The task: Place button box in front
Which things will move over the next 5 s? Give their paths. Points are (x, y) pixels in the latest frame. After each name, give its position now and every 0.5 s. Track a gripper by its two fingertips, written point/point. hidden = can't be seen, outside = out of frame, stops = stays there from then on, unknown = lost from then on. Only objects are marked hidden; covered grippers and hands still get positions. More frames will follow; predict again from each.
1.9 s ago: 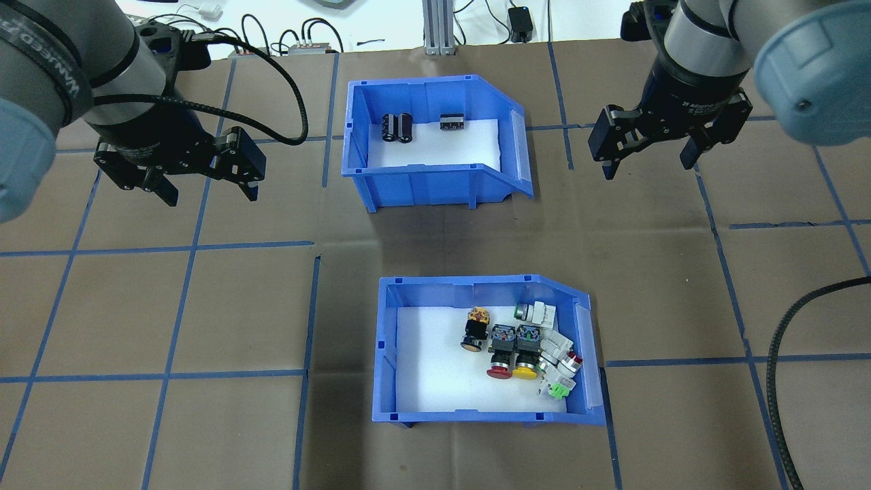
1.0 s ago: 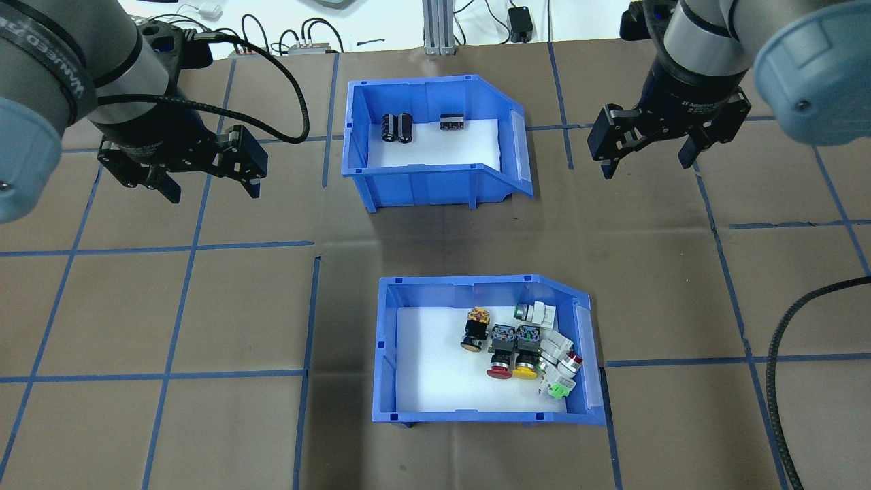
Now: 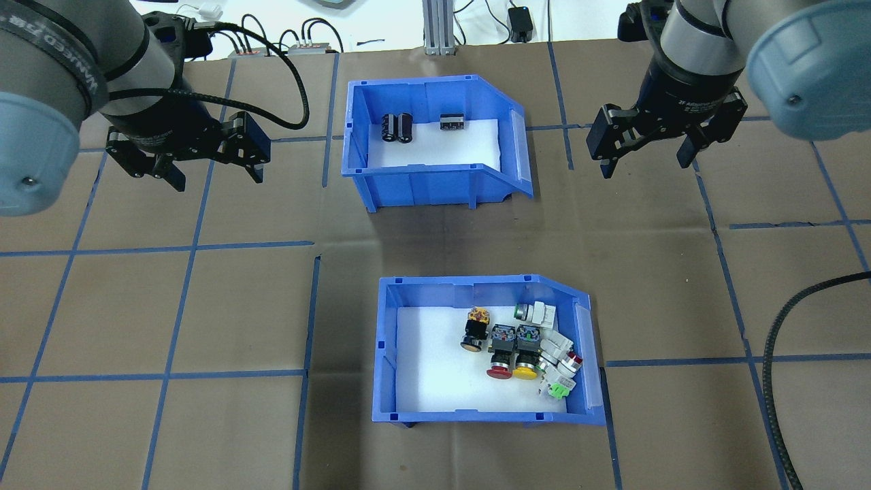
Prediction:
left gripper: (181, 189)/(260, 181) (187, 209)/(265, 182) (238, 288)/(296, 229) (305, 365)/(337, 292) (373, 428)/(387, 352) (406, 442)/(415, 368) (433, 460)/(438, 388) (439, 463)/(445, 392) (454, 452)/(458, 386) (463, 430)/(465, 399) (456, 423)/(458, 406)
right gripper: (606, 177)/(683, 167) (602, 169)/(677, 160) (571, 117)/(625, 88) (518, 119)/(552, 71) (444, 158)/(457, 96) (427, 170)/(434, 110) (403, 200)/(411, 136) (402, 205)/(410, 141) (412, 204)/(417, 142) (418, 187)/(421, 156) (430, 167)/(431, 149)

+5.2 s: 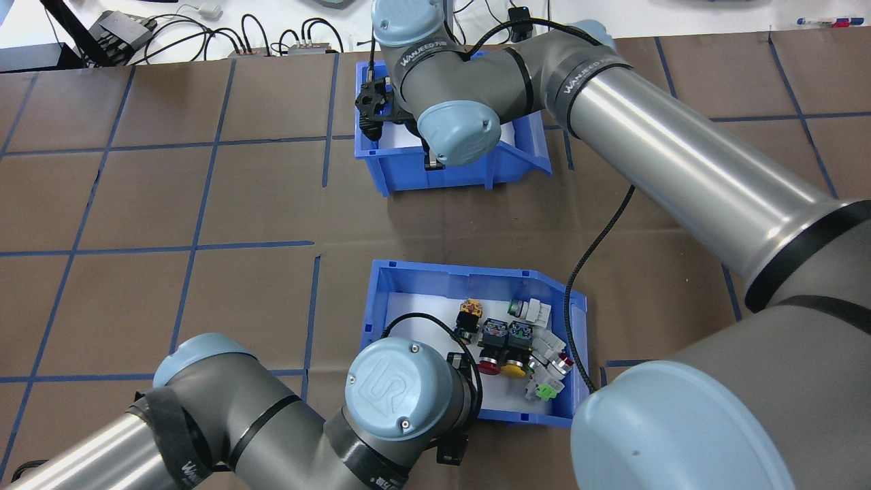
blue bin with push buttons: (475, 343) (437, 337) (384, 234) (404, 156) (440, 129) (464, 125) (461, 143) stops
blue bin with black capacitors: (450, 125) (487, 100) (606, 107) (673, 140) (704, 167) (722, 186) (724, 187) (716, 197) (698, 219) (677, 246) (638, 267)
left gripper: (452, 423)/(455, 406) (406, 415)/(410, 397) (355, 307)/(358, 290) (376, 215)/(377, 198) (416, 178)/(416, 161) (446, 167)/(446, 148) (453, 182)/(451, 158) (439, 181)/(433, 123) (362, 174)/(384, 120) (262, 171)/(327, 140) (205, 184)/(283, 173)
right gripper: (435, 161)/(435, 143) (477, 134)/(476, 118) (626, 145)/(623, 128) (707, 180)/(703, 164) (745, 216)/(741, 199) (772, 239)/(767, 222) (775, 241)/(771, 224) (770, 251)/(766, 234) (748, 277)/(744, 261) (719, 310)/(715, 294) (668, 334)/(665, 318)

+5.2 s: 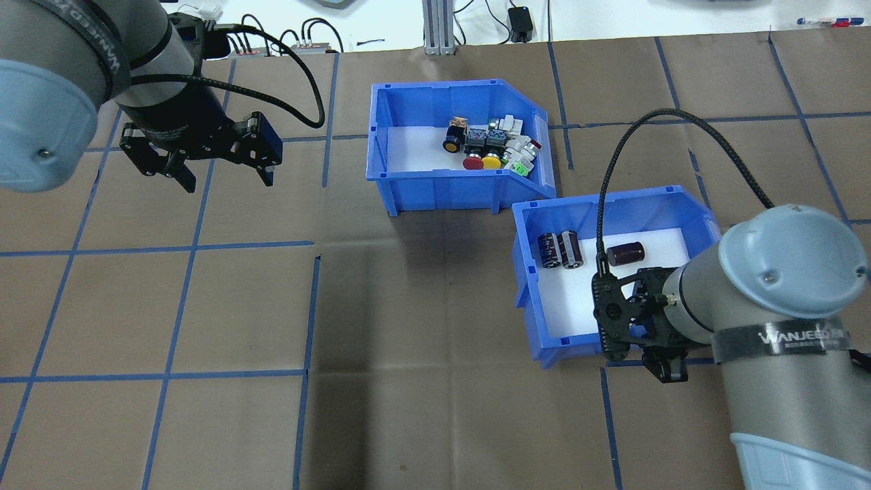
blue bin with black capacitors: (622, 274) (585, 298) (539, 303) (503, 300) (496, 309) (491, 318) stops
left gripper: (191, 191)/(269, 185) (193, 182)/(270, 183) (185, 189)/(263, 192) (178, 200)/(257, 202) (180, 204)/(259, 207) (179, 208)/(258, 211) (173, 207)/(252, 209) stops
right gripper: (649, 342)/(646, 325) (605, 365)/(603, 349) (545, 374)/(544, 357) (495, 369)/(495, 353) (484, 377)/(484, 361) (477, 387)/(476, 369) (481, 408)/(479, 360) (535, 361)/(549, 298) (596, 287)/(633, 224) (603, 210)/(661, 169) (600, 154)/(675, 142)

